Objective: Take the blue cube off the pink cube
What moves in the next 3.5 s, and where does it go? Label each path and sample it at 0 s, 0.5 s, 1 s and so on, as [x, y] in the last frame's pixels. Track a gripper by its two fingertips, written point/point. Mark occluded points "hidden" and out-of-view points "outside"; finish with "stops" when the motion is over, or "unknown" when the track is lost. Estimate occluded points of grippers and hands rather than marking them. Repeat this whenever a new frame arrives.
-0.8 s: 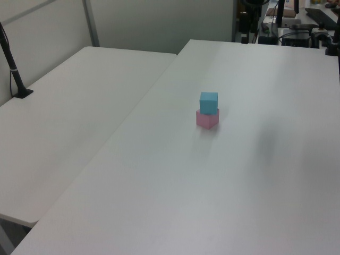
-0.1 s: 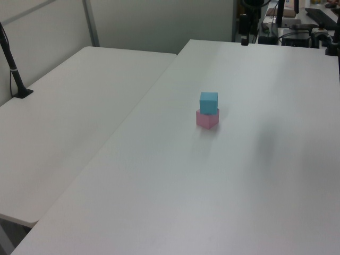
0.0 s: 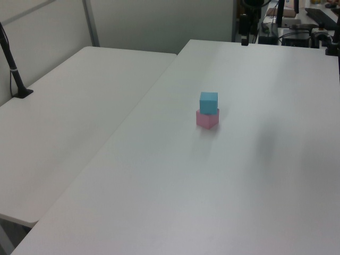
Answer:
blue cube: [209, 103] [209, 103] [209, 103] [208, 103] [212, 90] [220, 85] [220, 90] [220, 90]
gripper: [254, 35]/[245, 45] [239, 55]/[233, 66] [218, 86]/[214, 99] [212, 95]/[209, 108] [214, 87]/[212, 94] [223, 81]/[220, 88] [224, 81]/[218, 92] [226, 64]/[217, 76]

